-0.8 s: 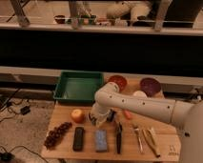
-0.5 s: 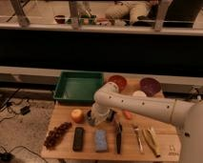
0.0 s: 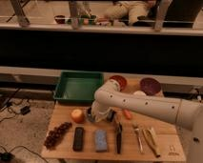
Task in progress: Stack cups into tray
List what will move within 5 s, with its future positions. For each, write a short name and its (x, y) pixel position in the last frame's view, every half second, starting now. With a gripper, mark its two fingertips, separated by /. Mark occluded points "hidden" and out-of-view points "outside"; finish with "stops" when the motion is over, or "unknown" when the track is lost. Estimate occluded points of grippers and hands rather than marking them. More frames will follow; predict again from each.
stacked blue-gray cups: (91, 115) (89, 108) (86, 99) (85, 94) (84, 90) (83, 86) (81, 82) (79, 80) (80, 82) (82, 85) (83, 87)
robot's right gripper: (96, 120)/(93, 117) (94, 114)/(91, 110) (90, 104)/(87, 101) (87, 94)/(84, 91) (87, 94)/(84, 91) (87, 91)/(84, 88) (83, 86)/(80, 83) (81, 85)/(79, 82) (82, 88)/(80, 85) (83, 90)/(80, 87) (85, 91)/(82, 89)

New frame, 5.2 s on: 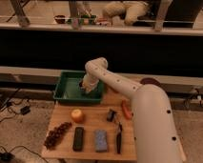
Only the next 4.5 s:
robot's right gripper: (86, 92)/(83, 89) (87, 92)/(85, 89) (88, 92)/(85, 89) (91, 96)/(81, 85) (92, 97)/(81, 84) (92, 97)/(81, 84) (92, 97)/(81, 84) (92, 97)/(81, 84) (92, 96)/(80, 83) (92, 93)/(80, 79)

